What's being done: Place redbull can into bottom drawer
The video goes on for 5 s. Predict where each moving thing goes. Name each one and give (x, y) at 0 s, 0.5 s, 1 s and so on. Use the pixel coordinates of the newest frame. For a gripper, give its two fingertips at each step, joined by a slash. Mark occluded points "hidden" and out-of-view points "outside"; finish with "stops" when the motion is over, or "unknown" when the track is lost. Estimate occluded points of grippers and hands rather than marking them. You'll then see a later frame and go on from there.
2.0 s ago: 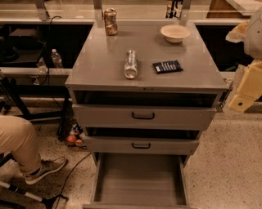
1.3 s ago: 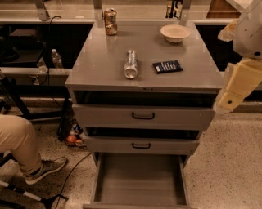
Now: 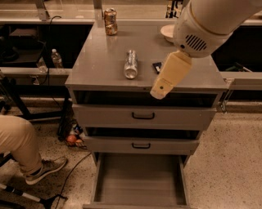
silver Red Bull can: (131, 64) (131, 64) (131, 64) (131, 64) (131, 64) (131, 64) (130, 64) (127, 62) (137, 60) (145, 67) (150, 77)
robot gripper with yellow fingers: (155, 96)/(176, 38) (141, 91)/(163, 43) (127, 85)/(150, 48) (116, 80)/(140, 51) (111, 76)/(138, 52) (110, 75)/(140, 56) (114, 74)/(137, 61) (123, 71)/(133, 60) (134, 69)/(143, 57) (143, 77)/(151, 64) (149, 88)/(157, 73)

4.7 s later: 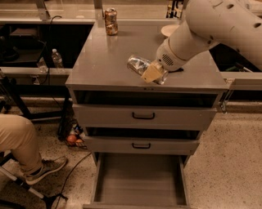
silver Red Bull can: (147, 70) (151, 81) (158, 110) (161, 124) (163, 140) (163, 158) (163, 171) (160, 177) (156, 178) (155, 179) (153, 179)
robot gripper with yellow fingers: (146, 80)/(154, 66) (150, 92)/(158, 77) (160, 122)/(166, 107) (162, 135)/(168, 120) (164, 151)/(169, 137) (165, 168)/(170, 155) (164, 180)/(169, 168) (161, 186)/(167, 175) (157, 186)/(163, 175) (155, 187)/(161, 176) (153, 187)/(159, 176)

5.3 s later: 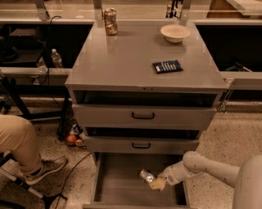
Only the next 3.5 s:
silver Red Bull can: (152, 180) (149, 179) (145, 179) (142, 179) (141, 179) (141, 181) (145, 186) (145, 186)
robot gripper with yellow fingers: (152, 187)/(158, 176) (149, 187)/(155, 176) (145, 187)/(151, 176) (142, 187)/(149, 176) (141, 187)/(147, 177) (138, 188)/(148, 176) (137, 192)/(152, 174) (141, 190)/(158, 173)

